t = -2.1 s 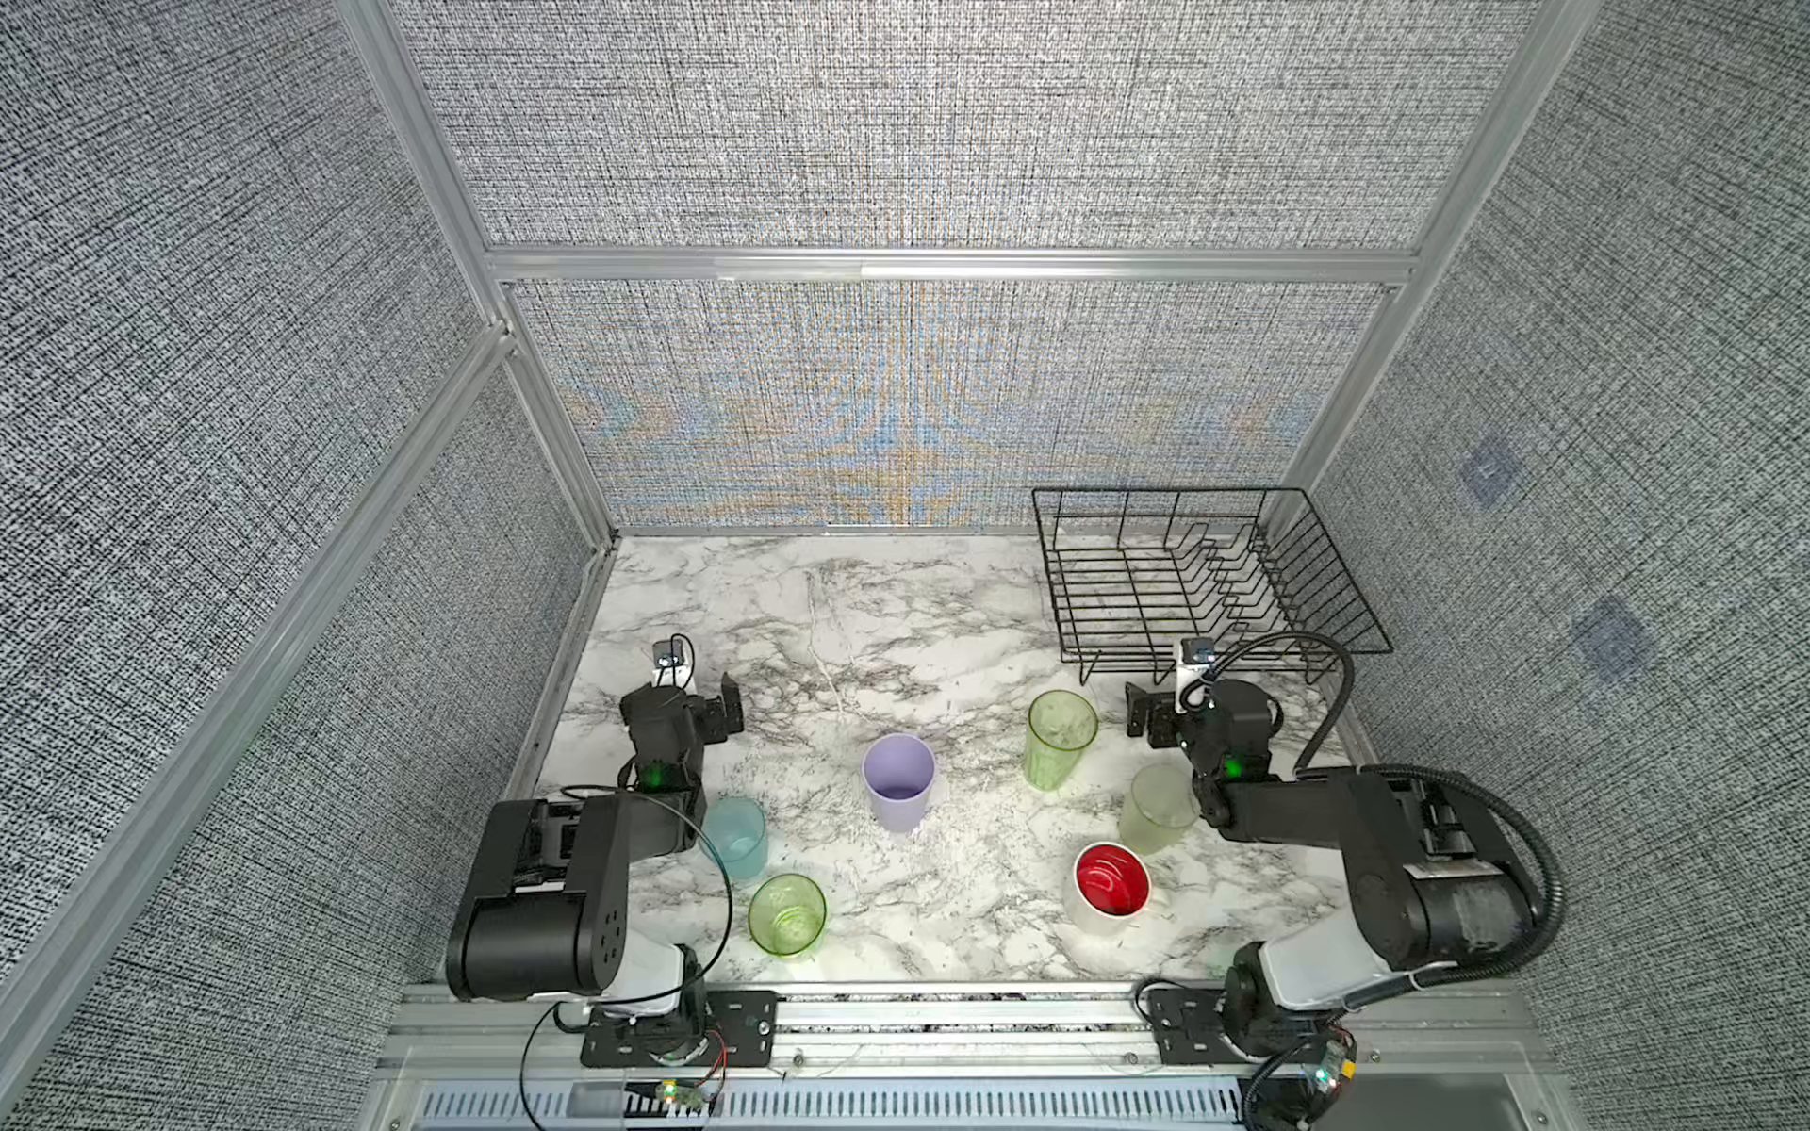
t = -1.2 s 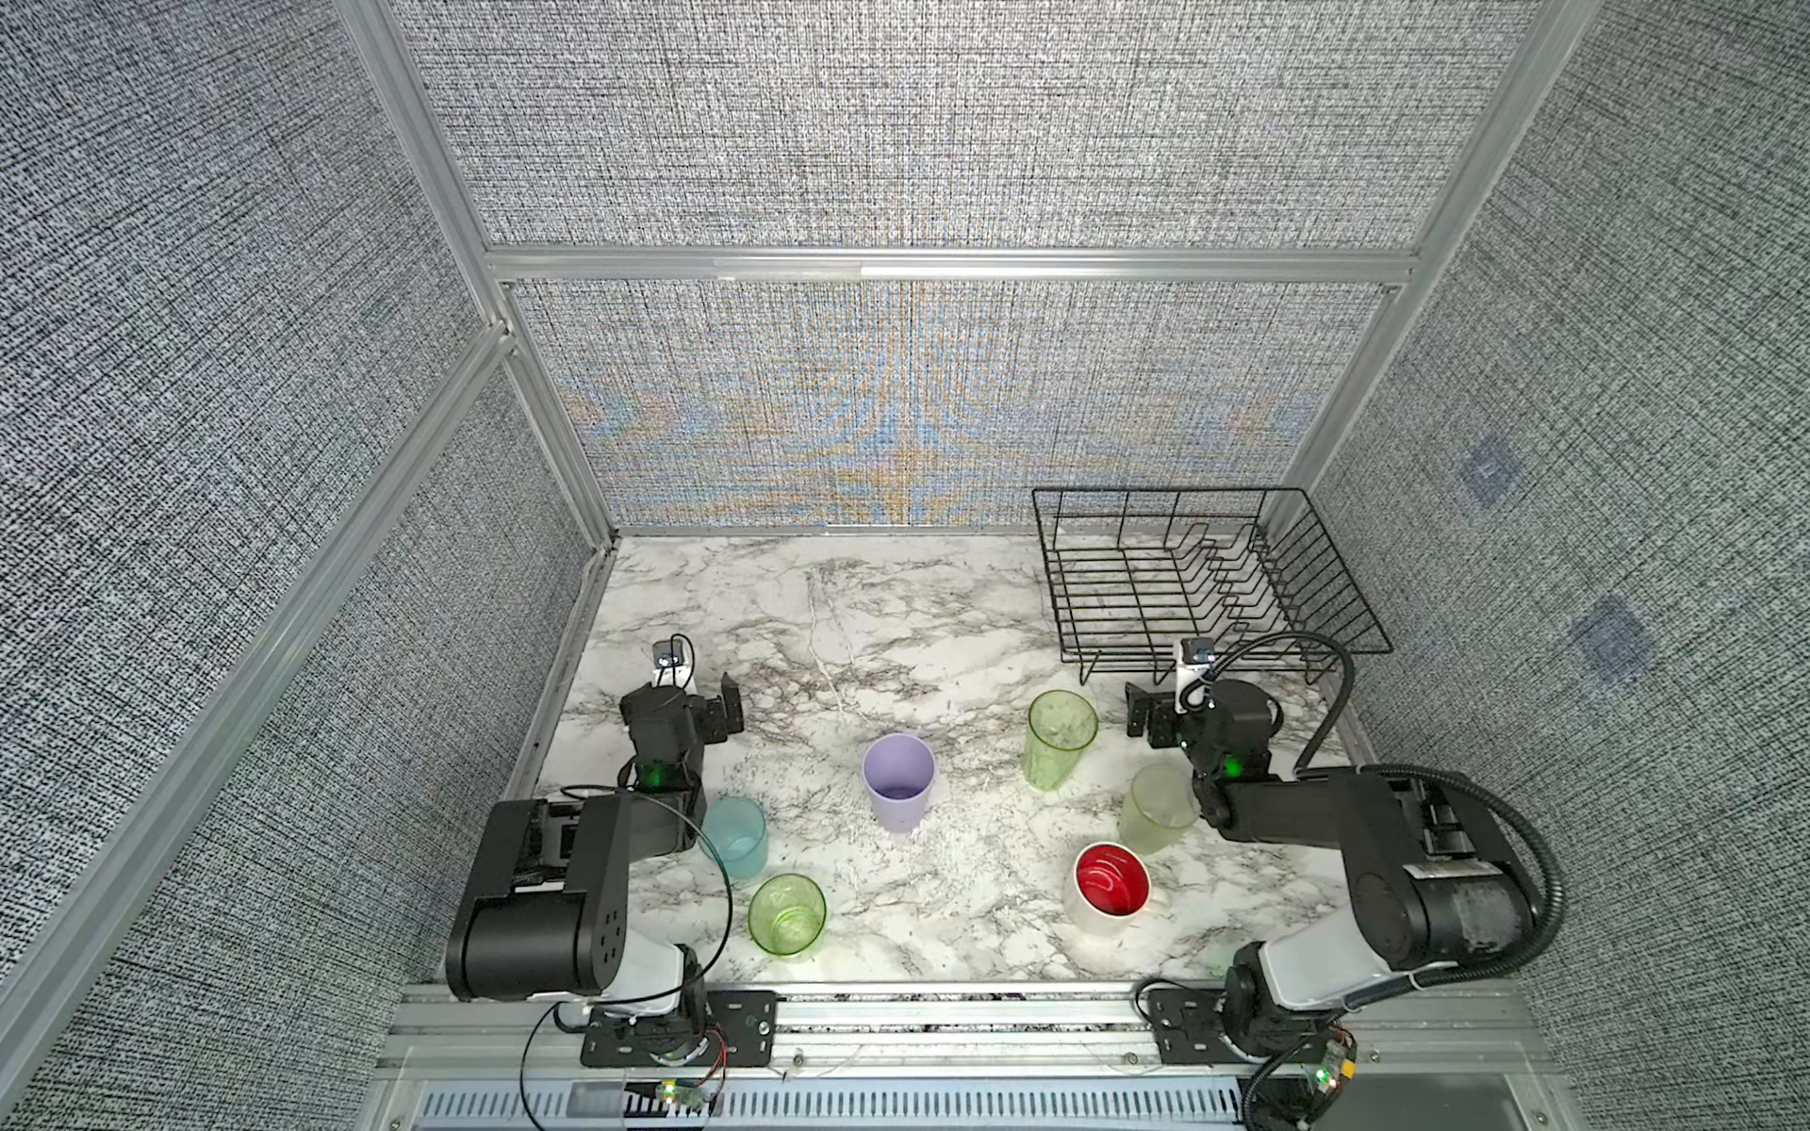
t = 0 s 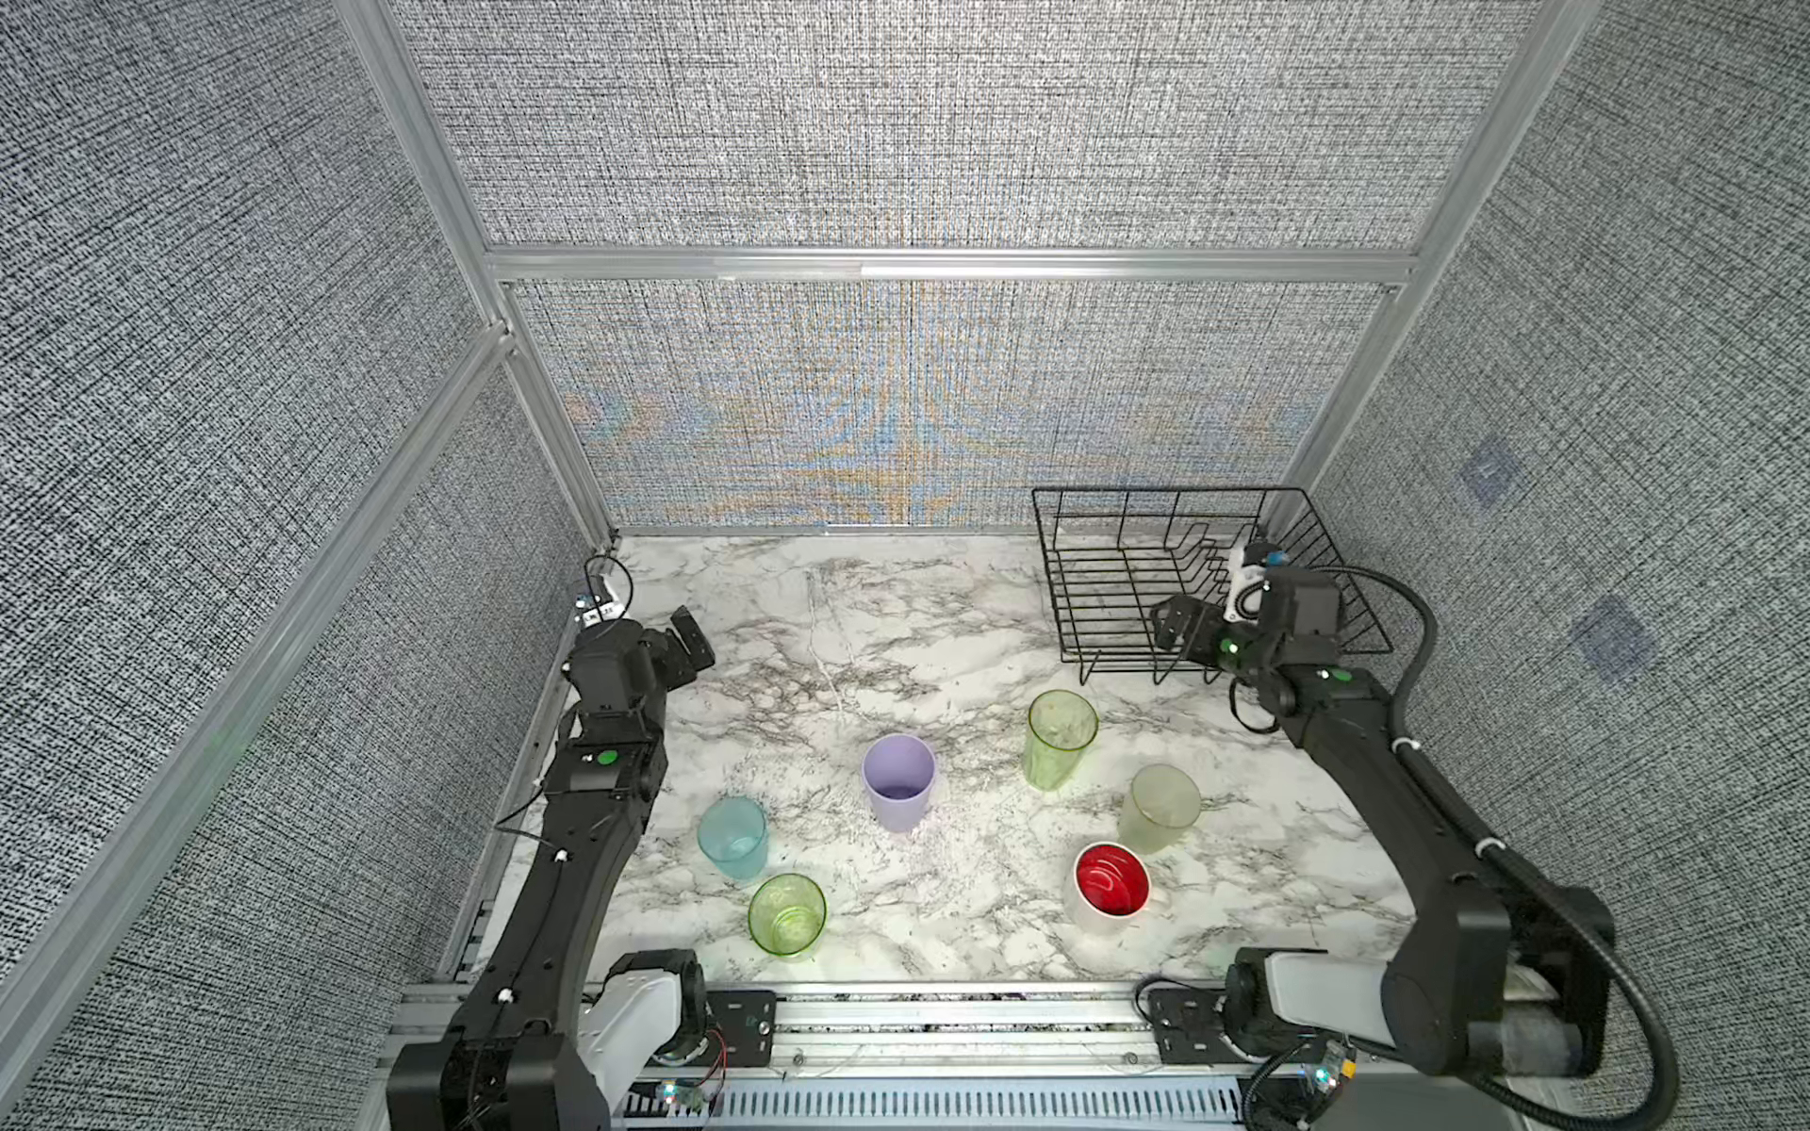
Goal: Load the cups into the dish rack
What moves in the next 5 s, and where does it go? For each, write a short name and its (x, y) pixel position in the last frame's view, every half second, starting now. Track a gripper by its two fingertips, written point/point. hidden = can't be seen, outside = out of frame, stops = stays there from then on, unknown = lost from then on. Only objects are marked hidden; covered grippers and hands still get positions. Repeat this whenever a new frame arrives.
black wire dish rack: (1199, 577) (1199, 577) (1194, 578) (1148, 588) (1066, 606) (1018, 616) stops
robot's left gripper: (606, 645)/(681, 613) (654, 663)/(722, 628) (657, 706)/(731, 681) (658, 717)/(732, 692) (668, 726)/(739, 698) (691, 726)/(758, 699) (735, 711)/(795, 692) (789, 744)/(850, 741) (813, 754)/(877, 760) (821, 754)/(885, 762) (808, 738)/(874, 748)
robot's right gripper: (1151, 609)/(1213, 628) (1059, 597)/(1109, 607) (1015, 606)/(1059, 613) (963, 616)/(993, 614) (876, 642)/(900, 634) (833, 639)/(856, 628) (945, 664)/(980, 644) (1076, 683)/(1142, 669) (1076, 695)/(1143, 684) (1076, 695)/(1153, 687) (1119, 706)/(1197, 717)

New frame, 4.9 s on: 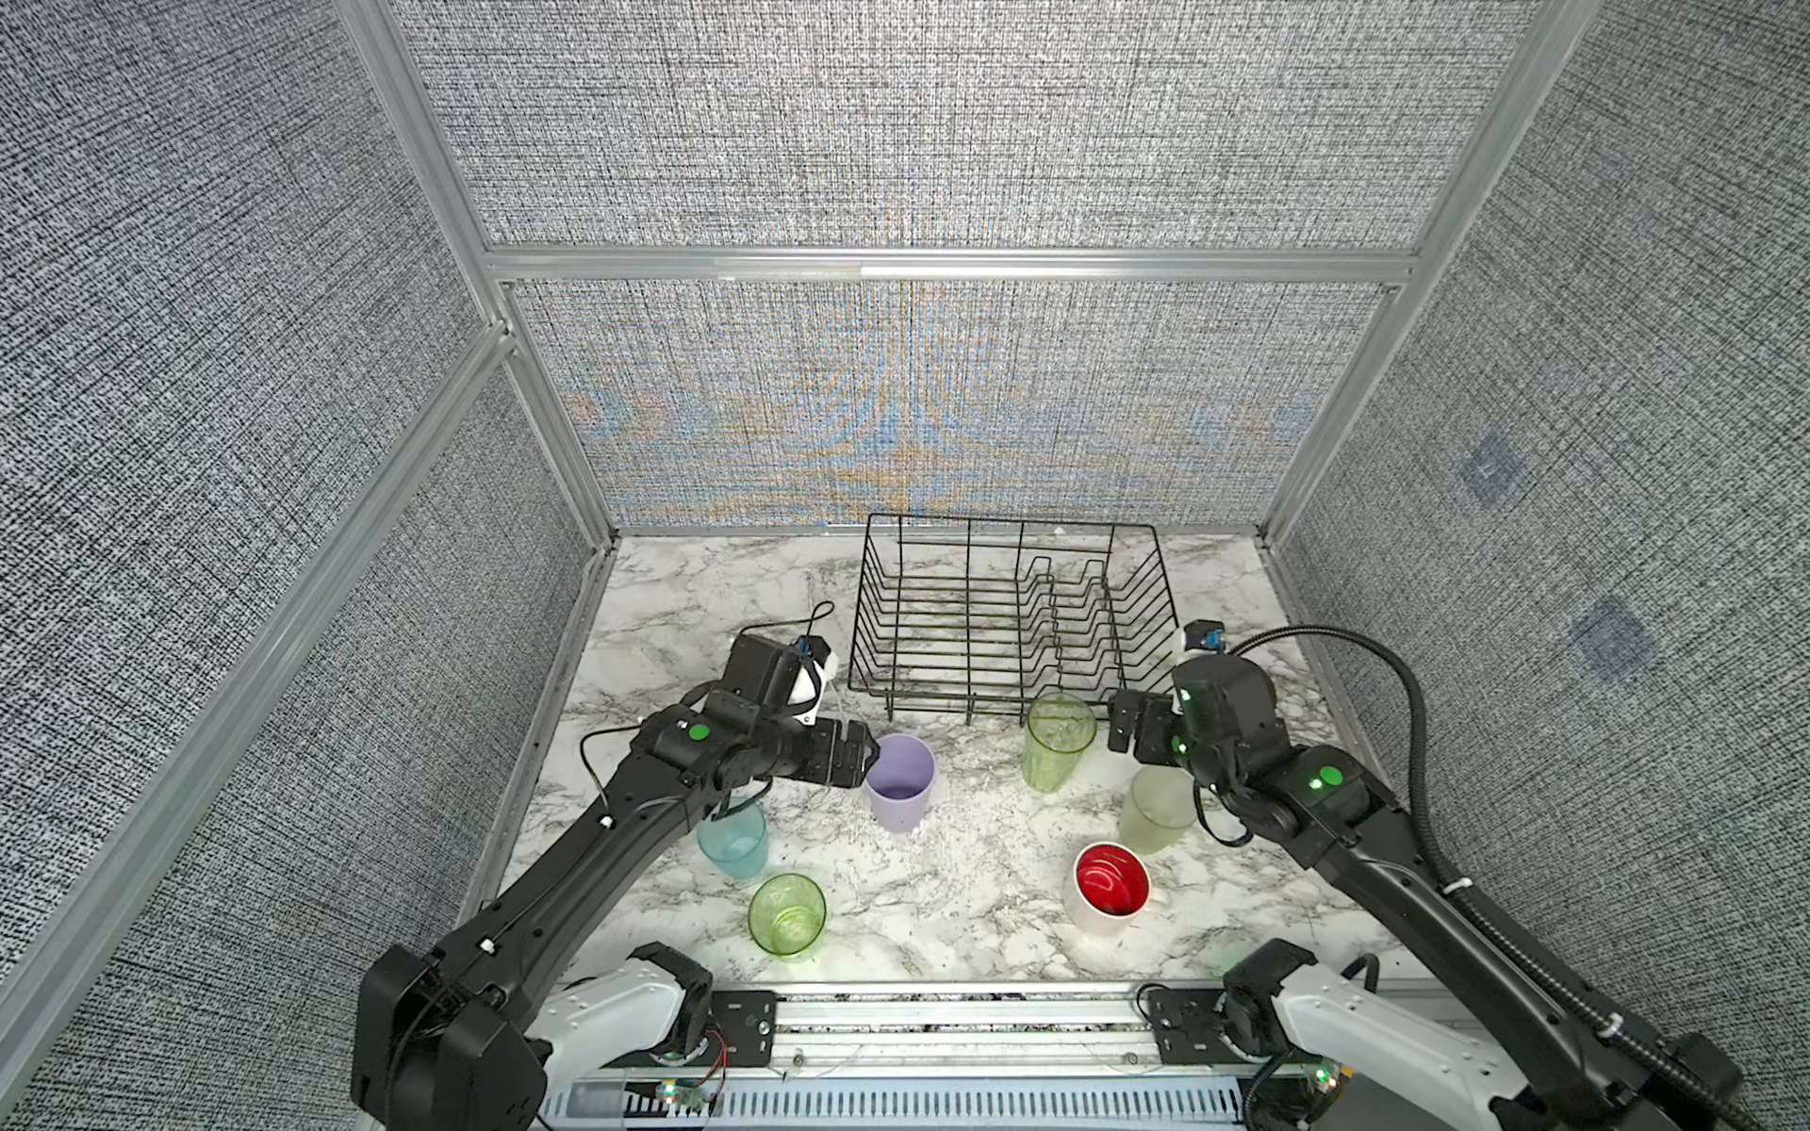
tall translucent green cup: (1058, 738) (1058, 738) (1058, 738) (1058, 738) (1044, 738) (1028, 720) (1013, 684) (994, 658) (971, 656) (961, 655) (956, 646)
robot's left gripper: (810, 742)/(876, 752) (795, 720)/(864, 723) (765, 715)/(839, 715) (760, 714)/(835, 715) (755, 711)/(832, 711) (762, 699)/(838, 701) (833, 664)/(894, 675) (891, 657)/(929, 660) (927, 657)/(945, 646) stops
robot's right gripper: (1113, 702)/(1192, 711) (1097, 719)/(1155, 725) (1071, 722)/(1118, 726) (1063, 732)/(1096, 736) (1073, 742)/(1075, 742) (1064, 720)/(1067, 721) (1050, 686)/(1052, 687) (1023, 660)/(1023, 661) (991, 668)/(991, 669) (979, 665)/(979, 667) (964, 653)/(964, 655)

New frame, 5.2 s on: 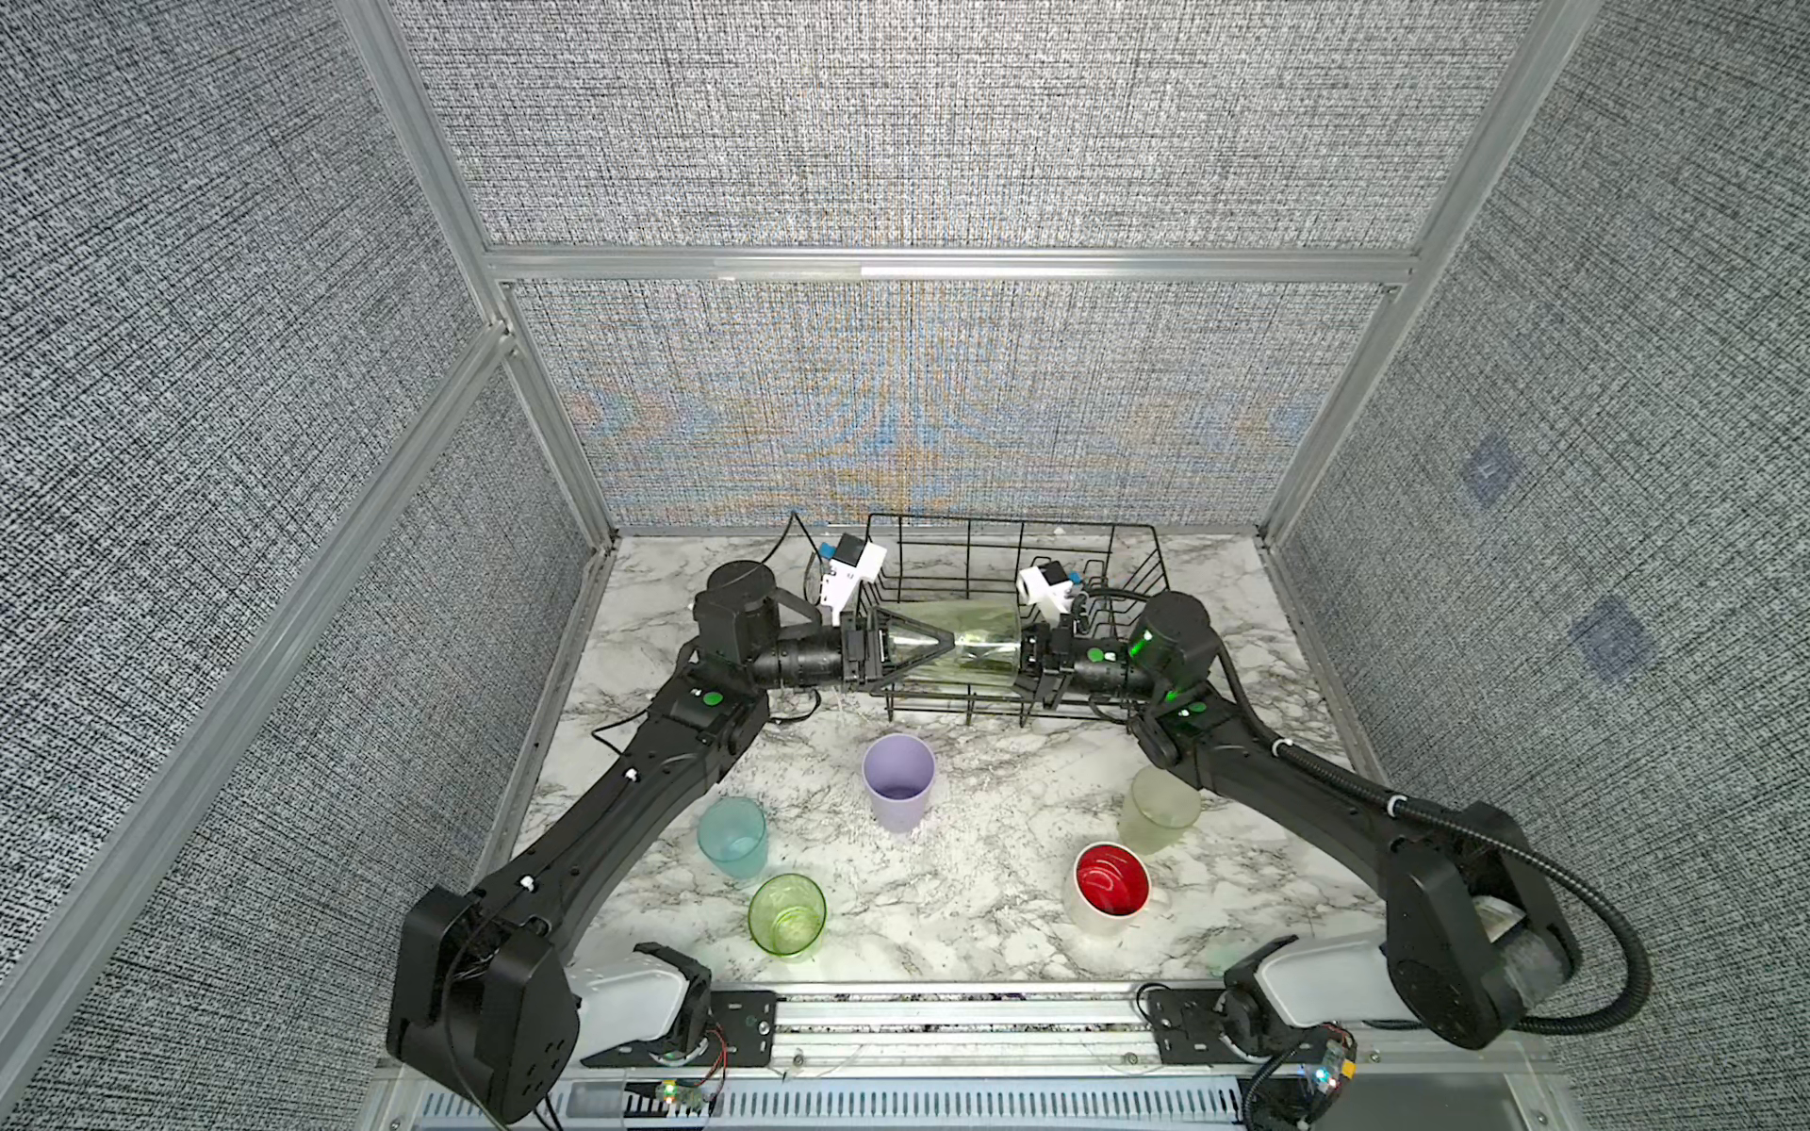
black wire dish rack: (1015, 616) (1015, 616) (1015, 616) (1015, 616) (1015, 616) (1015, 616) (1011, 616) (994, 619) (963, 627) stops
tall translucent green cup: (953, 642) (939, 649) (899, 651) (850, 658) (829, 666) (817, 674) (827, 676) (843, 666) (859, 636) (877, 607) (896, 597)
robot's left gripper: (941, 654)/(953, 643) (932, 659)/(947, 647) (860, 660)/(898, 654) (817, 667)/(865, 663) (787, 678)/(840, 672) (778, 687)/(833, 683) (781, 696)/(835, 694) (811, 672)/(862, 670) (822, 640)/(873, 639) (836, 600)/(887, 603) (861, 580)/(909, 592)
robot's right gripper: (963, 653)/(963, 655) (972, 645)/(970, 659) (995, 653)/(1008, 665) (1053, 675)/(1085, 682) (1077, 652)/(1113, 654) (1150, 627)/(1202, 634) (1167, 646)/(1199, 644) (1144, 651)/(1152, 649) (1112, 648)/(1120, 645) (1129, 631)/(1161, 624) (1152, 676)/(1203, 679)

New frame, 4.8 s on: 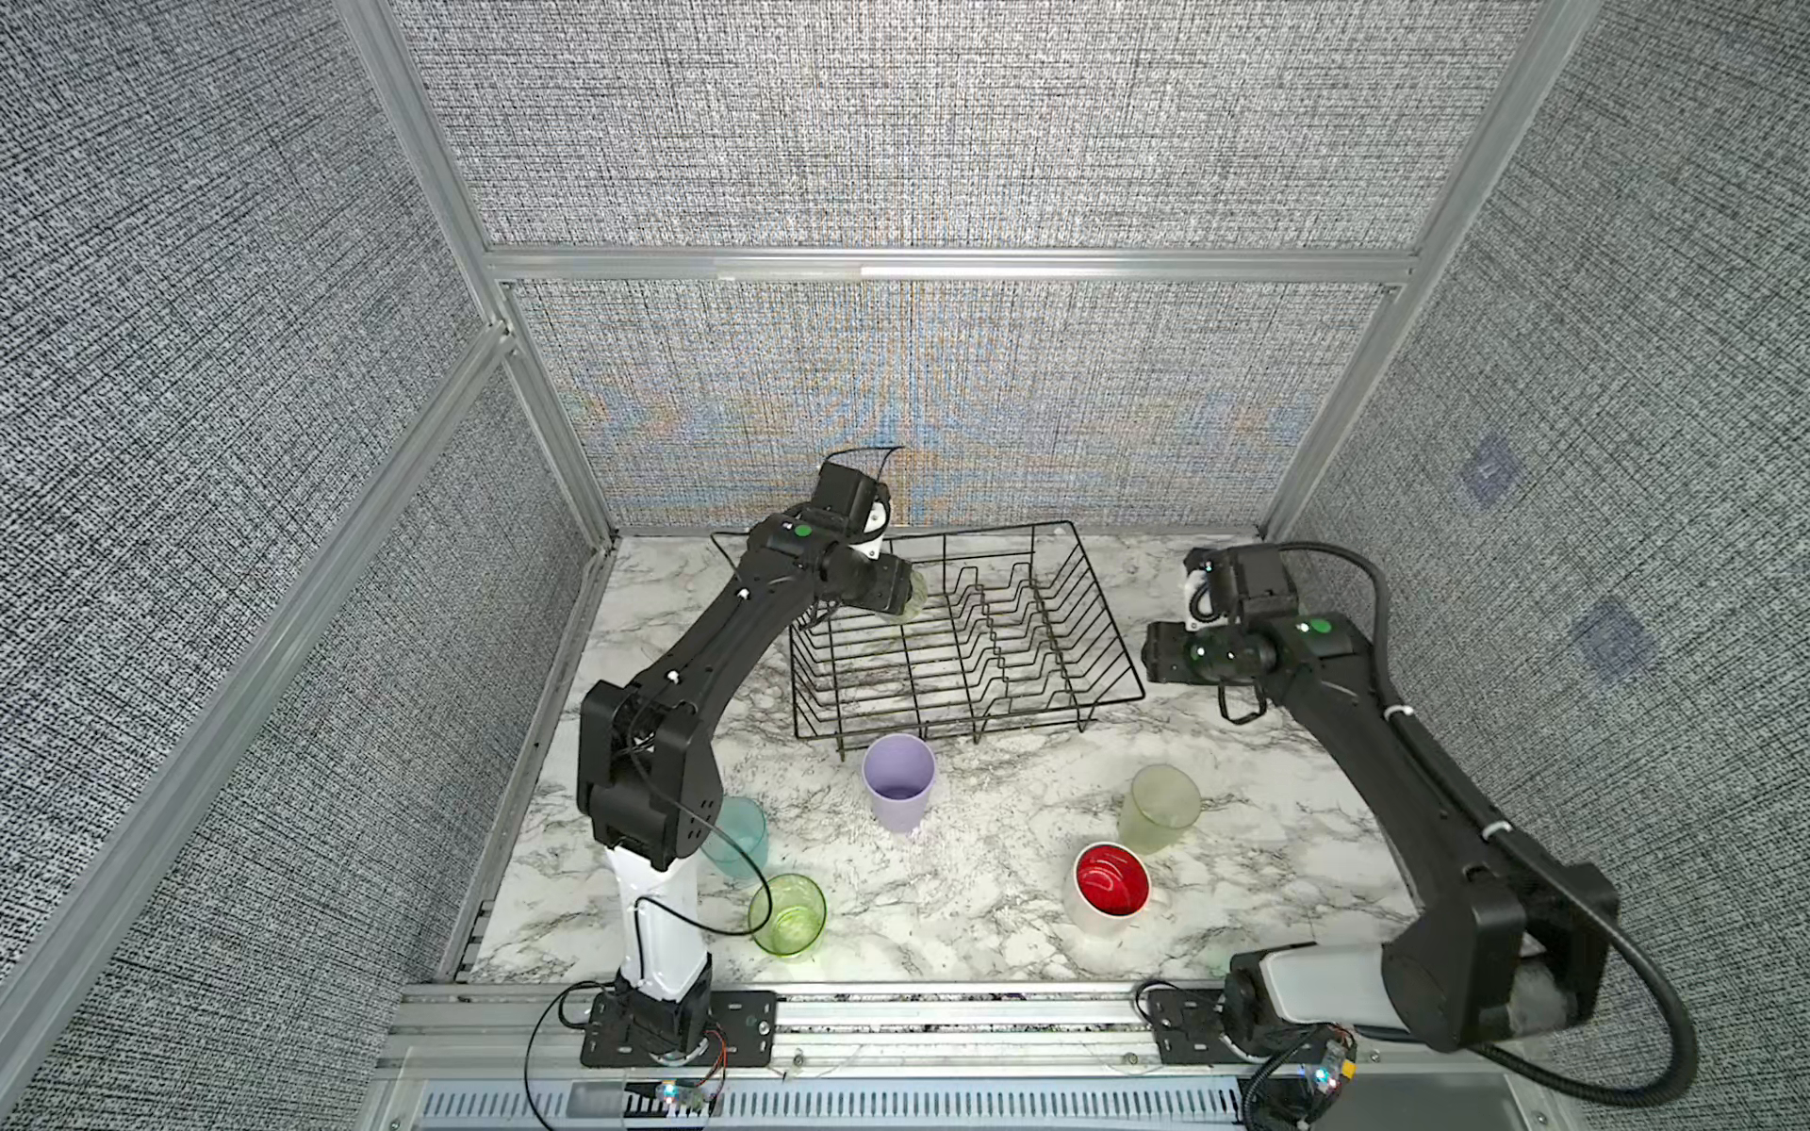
robot's left gripper: (857, 583)/(906, 592) (871, 595)/(916, 609) (882, 605)/(927, 619) (884, 601)/(932, 615) (889, 593)/(933, 603) (898, 585)/(940, 593) (898, 582)/(944, 590) (873, 605)/(924, 612) (851, 725)/(901, 734) (847, 783)/(895, 790) (853, 787)/(880, 788)
robot's right gripper: (1144, 656)/(1196, 657) (1158, 688)/(1210, 692) (1163, 691)/(1215, 694) (1160, 696)/(1213, 701) (1150, 697)/(1200, 704) (1151, 702)/(1201, 708) (1148, 704)/(1197, 711) (1131, 705)/(1177, 711) (1124, 688)/(1169, 696) (1110, 688)/(1151, 701) (1116, 693)/(1157, 706)

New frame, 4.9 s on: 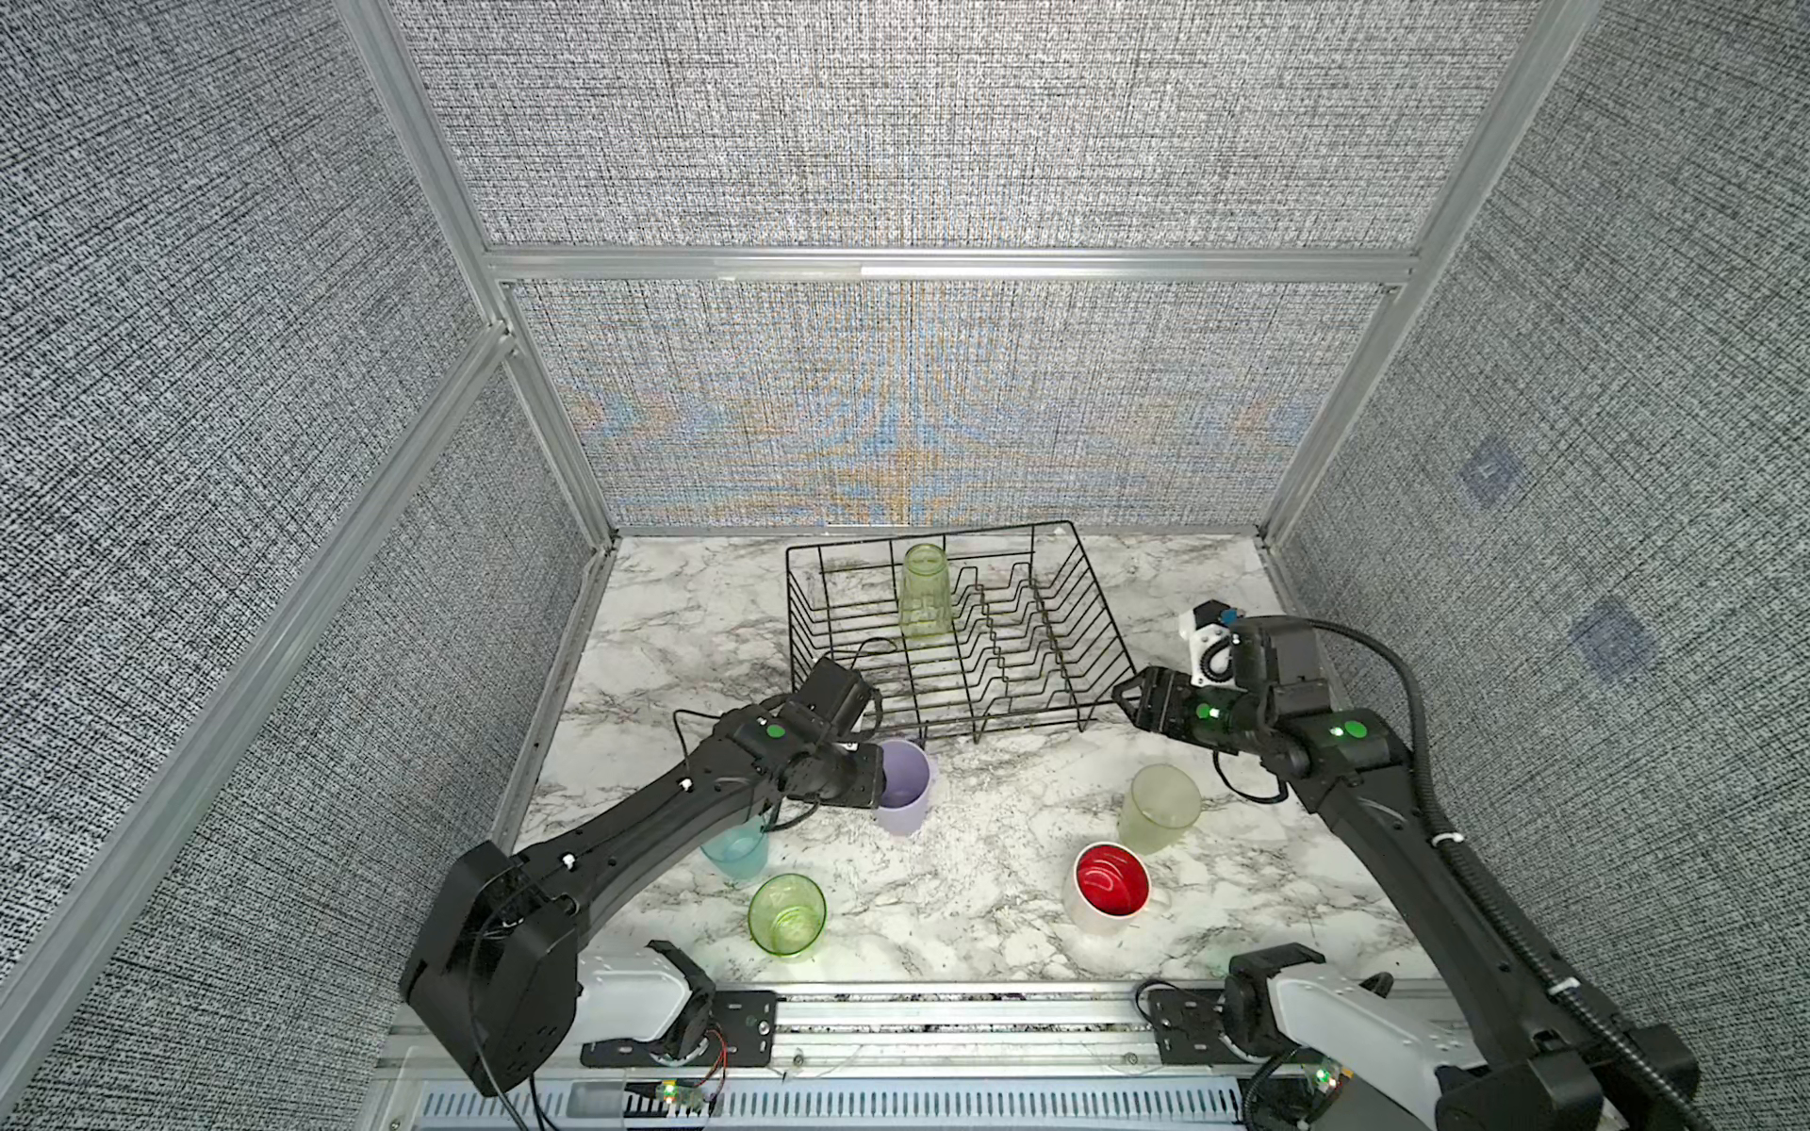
purple cup: (896, 783) (904, 807) (960, 759) (1007, 716) (1035, 691) (1053, 672) (1054, 662) (1053, 652) (1003, 645) (956, 662) (933, 664)
robot's left gripper: (849, 783)/(883, 785) (877, 806)/(882, 806) (927, 756)/(932, 757) (987, 710)/(990, 710) (1008, 677)/(1011, 676) (1030, 673)/(1032, 672) (1030, 664)/(1033, 663) (958, 676)/(976, 666) (798, 709)/(865, 694) (674, 794)/(754, 759) (665, 841)/(743, 797)
robot's right gripper: (1114, 692)/(1155, 705) (1127, 705)/(1169, 717) (1115, 717)/(1165, 740) (1100, 669)/(1114, 684) (1082, 664)/(1073, 682) (1072, 651)/(1053, 667) (1058, 644)/(1043, 659) (1054, 635)/(1053, 643) (996, 629)/(1022, 631) (933, 653)/(974, 642) (911, 659)/(954, 640)

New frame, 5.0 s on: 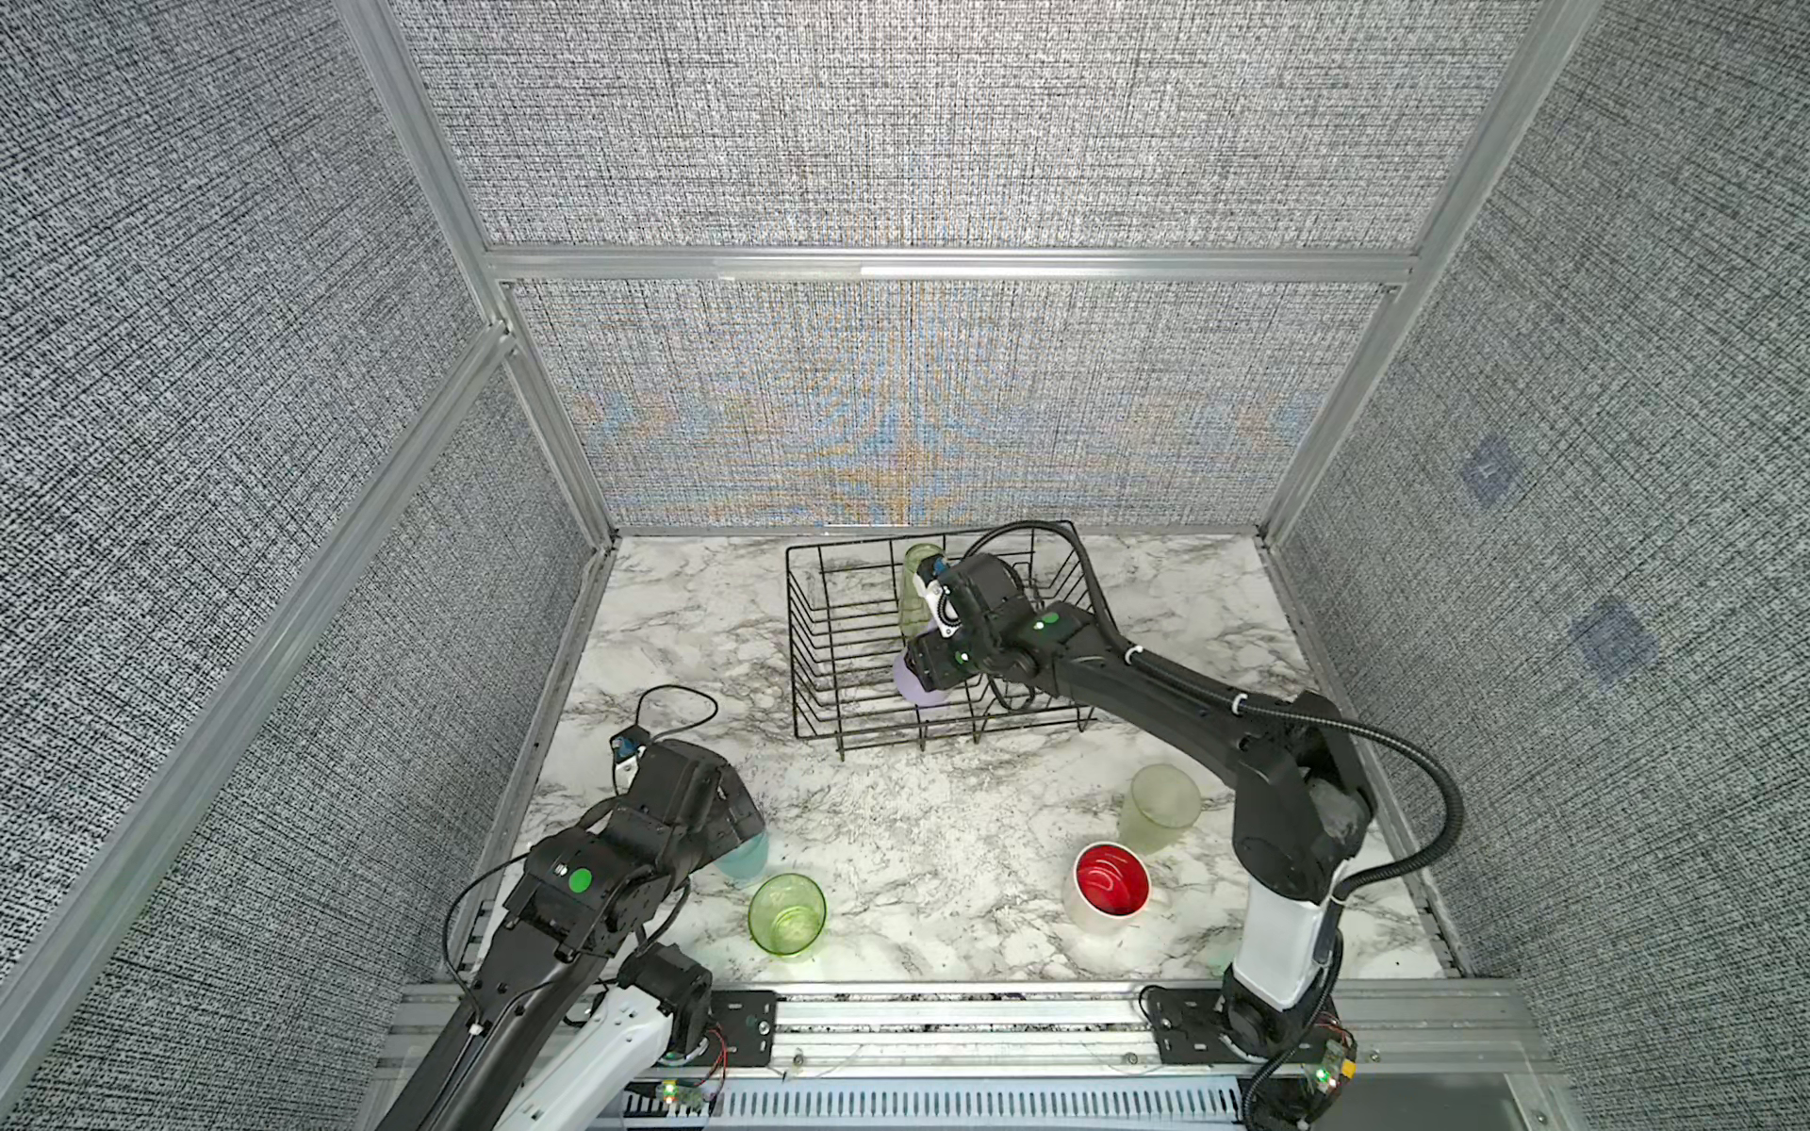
translucent teal cup: (735, 837) (735, 837) (735, 837) (735, 837) (732, 828) (728, 814) (742, 760) (819, 702) (869, 682) (914, 667) (928, 664)
robot's left gripper: (665, 841)/(743, 797) (662, 865)/(732, 810) (670, 867)/(729, 805) (672, 868)/(719, 815) (683, 884)/(718, 843) (709, 849)/(711, 847) (721, 777)/(723, 774) (802, 711)/(804, 709) (844, 684)/(846, 683) (889, 671)/(890, 670) (906, 667)/(907, 666)
robot's right gripper: (911, 659)/(954, 640) (916, 654)/(959, 633) (915, 651)/(965, 628) (915, 642)/(969, 622) (937, 641)/(994, 619) (969, 658)/(1028, 637) (998, 674)/(1058, 658) (983, 698)/(1038, 679) (948, 676)/(965, 675) (940, 663)/(933, 671) (927, 650)/(915, 665)

